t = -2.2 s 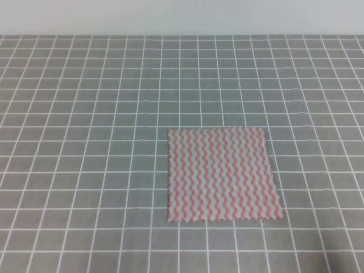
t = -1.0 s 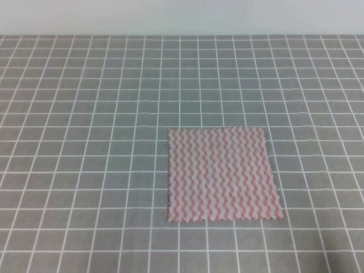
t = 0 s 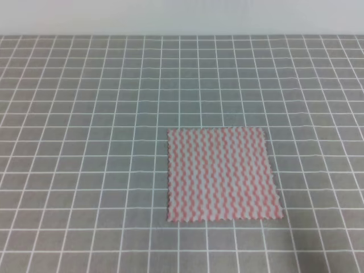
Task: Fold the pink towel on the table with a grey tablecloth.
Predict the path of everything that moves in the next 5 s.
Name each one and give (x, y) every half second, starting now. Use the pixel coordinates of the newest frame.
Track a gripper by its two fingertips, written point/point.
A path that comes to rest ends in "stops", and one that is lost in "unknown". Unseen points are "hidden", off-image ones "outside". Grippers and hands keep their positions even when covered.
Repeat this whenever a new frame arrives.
left gripper: outside outside (24, 181)/(22, 156) (58, 160)/(61, 140) (93, 156)/(95, 139) (122, 167)/(117, 150) (151, 178)/(140, 161) (163, 181)/(149, 162) (163, 179)/(148, 157) stops
right gripper: outside outside (348, 196)/(362, 230) (309, 202)/(323, 220) (285, 204)/(298, 215) (278, 202)/(289, 215) (270, 200)/(280, 215) (266, 199)/(276, 215) (264, 198)/(274, 216) (263, 198)/(275, 215) (262, 197)/(273, 214)

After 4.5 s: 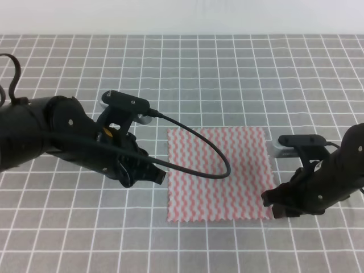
pink zigzag towel: (221, 173) (221, 173) (221, 173) (221, 173) (220, 173) (217, 171) (214, 168) (213, 166) (213, 164) (213, 162) (214, 160)
left gripper: (163, 179)/(148, 157) (163, 179)/(148, 157) (163, 179)/(148, 157) (163, 179)/(148, 157) (160, 184)/(147, 160) (150, 202)/(148, 180) (154, 218)/(159, 197) (167, 226)/(174, 205) (180, 234)/(189, 213) (187, 235)/(192, 212) (190, 224)/(191, 200)
right gripper: (263, 198)/(275, 215) (262, 197)/(273, 214) (261, 195)/(271, 213) (260, 195)/(273, 213) (259, 187)/(273, 203) (254, 170)/(267, 186) (250, 158)/(263, 173) (249, 149)/(260, 164) (247, 140)/(258, 155) (251, 138)/(262, 153) (256, 141)/(267, 157)

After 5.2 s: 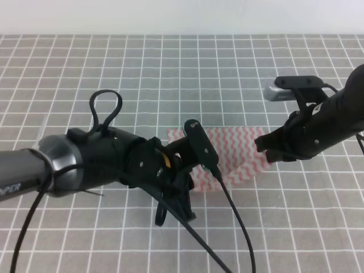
pink zigzag towel: (215, 159) (216, 158) (216, 155) (217, 153) (218, 153) (218, 153) (218, 151) (219, 150) stops
left gripper: (192, 217)/(191, 193) (195, 210)/(195, 179) (197, 198)/(194, 168) (199, 188)/(195, 159) (203, 183)/(198, 154) (199, 182)/(195, 153) (197, 177)/(193, 148) (193, 168)/(189, 140) (196, 169)/(191, 141) (193, 165)/(187, 138) (191, 167)/(186, 140)
right gripper: (257, 144)/(268, 159) (258, 146)/(270, 160) (257, 142)/(270, 155) (257, 139)/(270, 152) (257, 141)/(270, 153) (255, 142)/(269, 153) (254, 140)/(268, 150) (253, 135)/(267, 144) (252, 134)/(267, 143) (251, 138)/(266, 147) (250, 137)/(266, 146)

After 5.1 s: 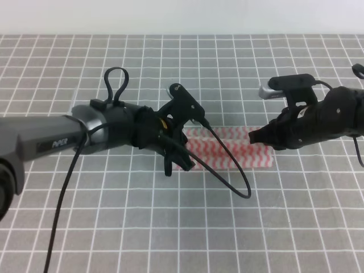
left gripper: (191, 167)/(186, 140) (191, 165)/(187, 139) (192, 162)/(189, 138) (174, 147)/(173, 125) (186, 130)/(178, 109) (192, 140)/(183, 124) (189, 142)/(180, 129) (202, 149)/(193, 136) (209, 168)/(200, 149) (205, 160)/(196, 143) (198, 145)/(189, 131)
right gripper: (250, 136)/(266, 145) (250, 138)/(266, 147) (249, 138)/(266, 147) (247, 124)/(263, 133) (243, 135)/(259, 143) (243, 129)/(259, 137) (233, 141)/(248, 152) (230, 136)/(244, 148) (216, 146)/(228, 158) (218, 141)/(229, 151) (231, 129)/(243, 138)

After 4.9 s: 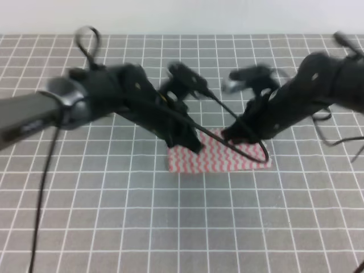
pink zigzag towel: (218, 150) (218, 150) (218, 150) (218, 150) (218, 150) (218, 150) (218, 150) (218, 150) (217, 150) (214, 150) (208, 149)
left gripper: (201, 149)/(192, 135) (191, 137)/(183, 122) (192, 145)/(184, 128) (193, 152)/(184, 134) (193, 156)/(184, 136) (193, 156)/(184, 136) (193, 156)/(184, 136) (193, 156)/(184, 136) (193, 156)/(184, 136) (191, 148)/(183, 129) (166, 118)/(158, 101)
right gripper: (223, 134)/(235, 142) (250, 118)/(260, 131) (250, 124)/(259, 138) (249, 129)/(257, 145) (248, 133)/(259, 149) (249, 135)/(260, 150) (249, 135)/(260, 151) (247, 134)/(259, 151) (245, 124)/(255, 141) (240, 118)/(247, 135) (232, 111)/(233, 128)

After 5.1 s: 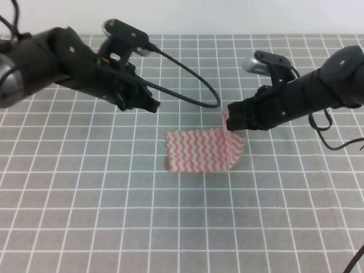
pink zigzag towel: (206, 148) (199, 149) (196, 150) (193, 151) stops
left gripper: (157, 108)/(149, 93) (152, 103)/(145, 88) (153, 103)/(145, 88) (153, 104)/(146, 89) (153, 105)/(146, 91) (152, 107)/(146, 92) (152, 106)/(146, 92) (162, 110)/(154, 94) (152, 92)/(144, 75) (136, 68)/(129, 51) (106, 46)/(101, 22)
right gripper: (229, 109)/(229, 126) (212, 112)/(209, 128) (192, 118)/(191, 133) (176, 122)/(176, 137) (178, 119)/(176, 135) (180, 117)/(176, 132) (177, 143)/(176, 161) (197, 136)/(201, 151) (221, 91)/(226, 102) (245, 38)/(250, 46) (304, 0)/(314, 6)

